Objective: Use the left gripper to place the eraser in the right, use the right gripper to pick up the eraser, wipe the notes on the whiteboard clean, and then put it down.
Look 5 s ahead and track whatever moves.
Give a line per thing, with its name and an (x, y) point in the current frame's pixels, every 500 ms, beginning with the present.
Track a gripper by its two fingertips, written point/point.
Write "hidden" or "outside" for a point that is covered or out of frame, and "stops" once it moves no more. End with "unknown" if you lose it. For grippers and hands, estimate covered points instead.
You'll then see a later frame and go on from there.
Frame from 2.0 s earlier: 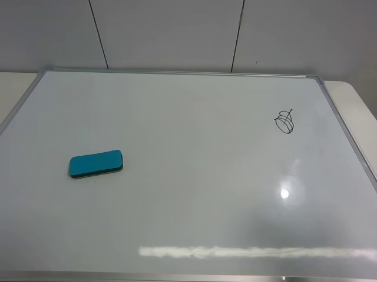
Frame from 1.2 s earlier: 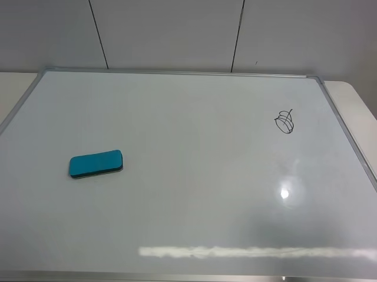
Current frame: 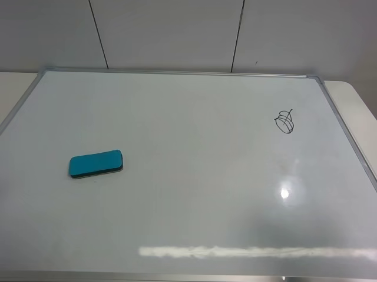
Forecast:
teal whiteboard eraser: (96, 164) (96, 164) (96, 164) (96, 164) (96, 164) (104, 163) (162, 163) (204, 168) (229, 170) stops
left gripper: outside outside (47, 152)/(39, 144) (80, 162)/(73, 155) (86, 164)/(79, 155) (96, 166)/(87, 155) (158, 167)/(149, 156) (213, 173)/(196, 158) (245, 178)/(223, 160) (240, 165)/(219, 152) (209, 115)/(183, 109)

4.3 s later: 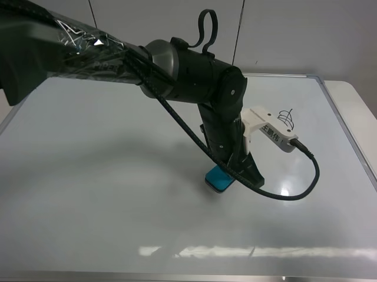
left gripper: (243, 179)/(221, 159) (231, 138)/(211, 136) (171, 73)/(134, 61) (128, 25)/(78, 8) outside outside outside outside outside outside outside

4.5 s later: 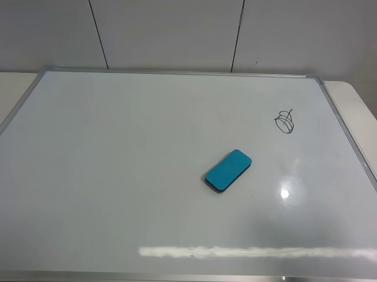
right gripper: outside outside outside outside (358, 157)/(376, 191) (353, 157)/(376, 190) (332, 132)/(376, 162) (242, 110)/(297, 140) (229, 121)/(277, 153) (219, 130)/(262, 162) (210, 133)/(252, 164)

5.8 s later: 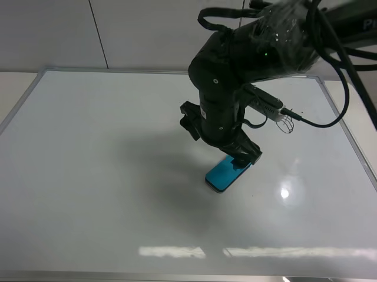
teal whiteboard eraser: (229, 170) (229, 170) (229, 170) (229, 170) (229, 170) (229, 170) (229, 171) (229, 171) (247, 157) (270, 140) (293, 123)
right gripper: (196, 140)/(234, 169) (201, 154)/(239, 183) (202, 157)/(238, 187) (203, 158)/(238, 189) (204, 161)/(239, 191) (205, 163)/(241, 193) (211, 171)/(231, 190) (212, 172)/(230, 189) (230, 160)/(252, 174) (253, 145)/(280, 156) (276, 130)/(307, 137)

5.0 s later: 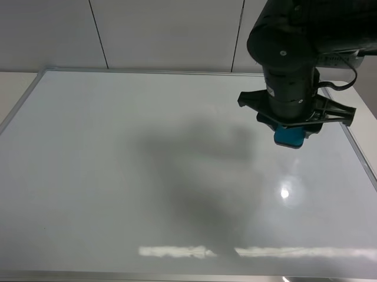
teal whiteboard eraser: (293, 123) (337, 108) (351, 98) (319, 101) (286, 108) (267, 118) (270, 123) (295, 119) (298, 119) (256, 121) (267, 116)
right gripper: (276, 130)/(307, 137) (320, 116)/(351, 119) (335, 106)/(366, 106) (306, 106)/(334, 105) (275, 112)/(299, 113) (258, 122)/(280, 122) (261, 128)/(283, 127) (285, 124)/(308, 123) (289, 124)/(312, 122) (246, 126)/(268, 122) (257, 121)/(280, 118)

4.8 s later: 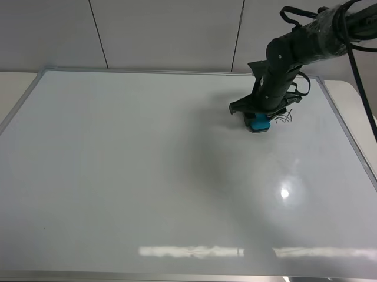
teal whiteboard eraser: (257, 119) (281, 112) (276, 113) (262, 115) (271, 117) (288, 115) (265, 114) (294, 112) (286, 111) (269, 110) (303, 107)
right gripper: (247, 124)/(269, 120) (271, 116)/(294, 115) (266, 118)/(288, 115) (252, 121)/(275, 117) (261, 122)/(284, 119) (278, 119)/(301, 118) (255, 120)/(277, 116) (284, 116)/(307, 114) (276, 117)/(299, 115) (259, 115)/(282, 113) (292, 112)/(315, 112)

